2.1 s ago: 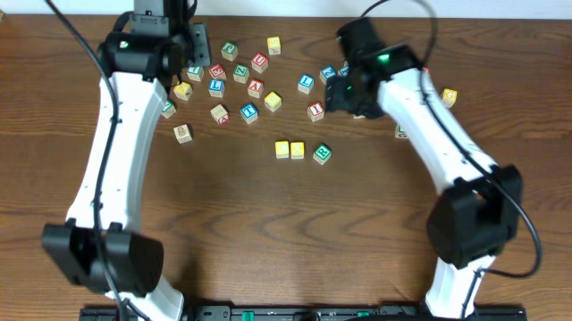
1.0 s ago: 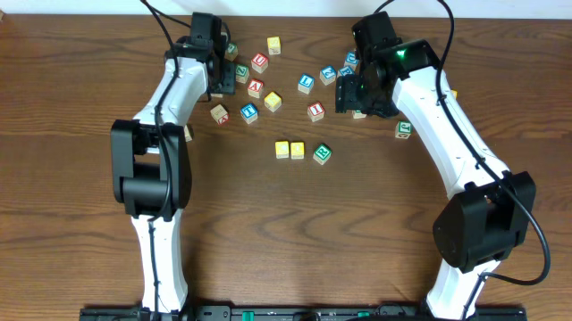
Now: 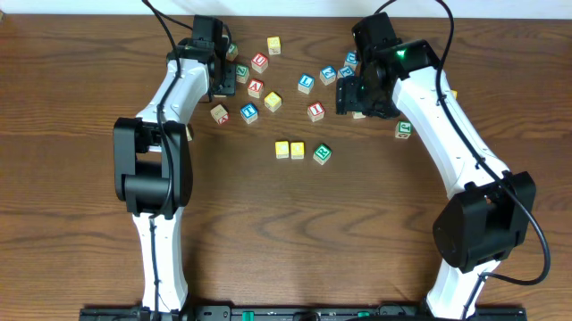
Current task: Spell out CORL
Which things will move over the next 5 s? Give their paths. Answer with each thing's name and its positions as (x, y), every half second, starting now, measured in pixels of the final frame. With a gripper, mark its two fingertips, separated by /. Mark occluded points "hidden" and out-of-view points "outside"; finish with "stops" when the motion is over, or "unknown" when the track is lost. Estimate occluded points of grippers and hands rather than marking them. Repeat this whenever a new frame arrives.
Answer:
blue L block: (216, 88) hidden hidden (217, 74) hidden hidden hidden hidden (337, 149) stops
robot's left gripper: (209, 82)/(228, 84) (212, 87)/(227, 89) (211, 79)/(222, 80) (220, 65)/(232, 67) (285, 98)/(297, 99) (329, 131)/(340, 132) (332, 141)/(342, 140) (331, 148)/(342, 148) (332, 147)/(345, 146) (328, 143)/(345, 144) (272, 69)/(294, 69)
robot's right gripper: (341, 106)/(375, 108) (341, 106)/(376, 108) (341, 106)/(376, 108) (345, 100)/(379, 103) (398, 92)/(432, 103) (407, 93)/(441, 105) (407, 93)/(441, 105) (407, 93)/(441, 105) (407, 93)/(441, 105) (407, 93)/(441, 105) (395, 97)/(427, 105)

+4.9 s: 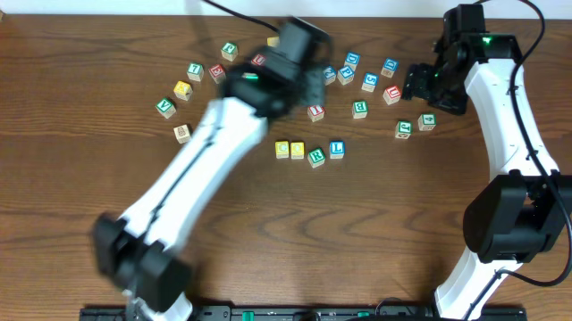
blue L block: (336, 150) (336, 150) (336, 150) hidden hidden hidden (336, 150) (336, 150) (323, 149) (316, 149) (315, 149)
green R block: (316, 158) (316, 158) (316, 158) (316, 158) hidden hidden (311, 147) (311, 147) (308, 148) (303, 148) (301, 148)
robot's left gripper: (295, 80)/(316, 81) (171, 69)/(193, 62) (156, 71)/(178, 63) stops
robot's right gripper: (403, 94)/(437, 105) (352, 135)/(368, 135) (336, 168)/(336, 168) (322, 169)/(322, 169) (315, 163)/(315, 163) (310, 161)/(310, 161) (343, 144)/(343, 144) (352, 155)/(352, 155) (331, 149)/(331, 149) (325, 146)/(325, 146) (317, 118)/(318, 118)

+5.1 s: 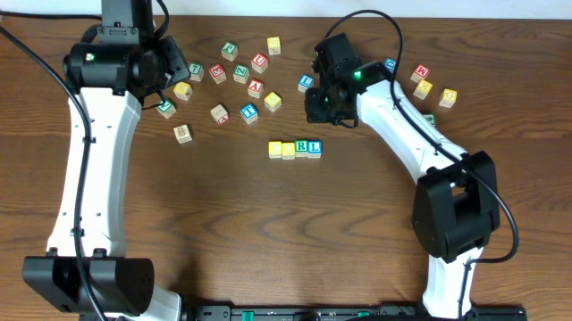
robot's left gripper: (156, 71)/(178, 63) (156, 71)/(178, 63) (156, 71)/(178, 63) (156, 71)/(178, 63) (156, 71)/(178, 63) (156, 71)/(178, 63) (156, 71)/(178, 63) (156, 77)/(178, 69) (173, 109)/(188, 104) (202, 123)/(215, 120) (231, 136)/(238, 135)
robot's right gripper: (315, 114)/(315, 114) (297, 132)/(297, 132) (301, 137)/(301, 137) (298, 133)/(299, 133) (281, 124)/(281, 124) (275, 135)/(275, 135) (276, 137)/(276, 137) (287, 117)/(287, 117) (332, 123)/(332, 123) (332, 144)/(332, 144) (330, 150)/(330, 150)

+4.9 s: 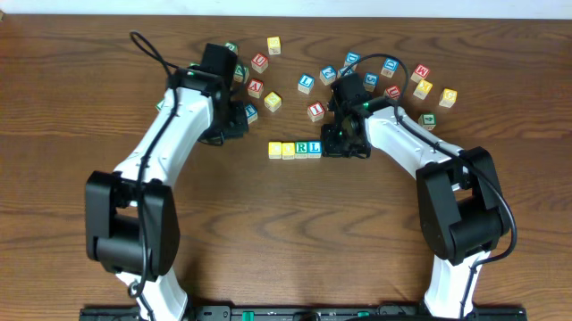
robot's left gripper: (226, 133)/(236, 132) (247, 141)/(249, 141) (258, 142)/(260, 142) (264, 147)/(266, 147) (272, 147)/(273, 147) (272, 147)/(273, 147) (240, 118)/(241, 117) (148, 94)/(199, 86) stops
robot's right gripper: (331, 151)/(331, 151) (328, 150)/(328, 150) (328, 150)/(328, 150) (328, 150)/(328, 150) (329, 151)/(329, 151) (329, 151)/(329, 151) (350, 132)/(354, 132) (376, 110)/(416, 113) (397, 109)/(447, 113) (403, 118)/(454, 121) (429, 115)/(486, 119)

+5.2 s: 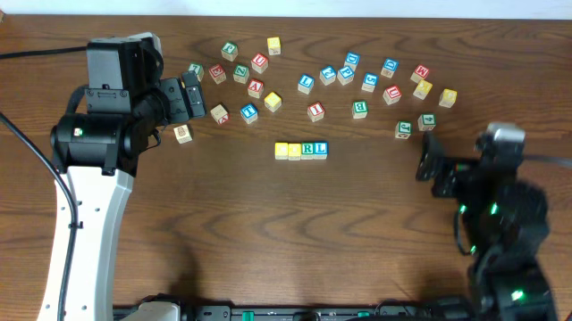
robot's left gripper: (146, 93)/(197, 86) (146, 93)/(197, 86) (146, 93)/(197, 86) (146, 93)/(197, 86) (146, 93)/(197, 86) (146, 93)/(197, 86) (119, 110)/(176, 102) (117, 158)/(169, 149) (131, 180)/(181, 174) (137, 185)/(185, 180) (137, 185)/(185, 180)
robot's right gripper: (426, 134)/(480, 136) (416, 172)/(464, 172) (409, 181)/(455, 181) stops

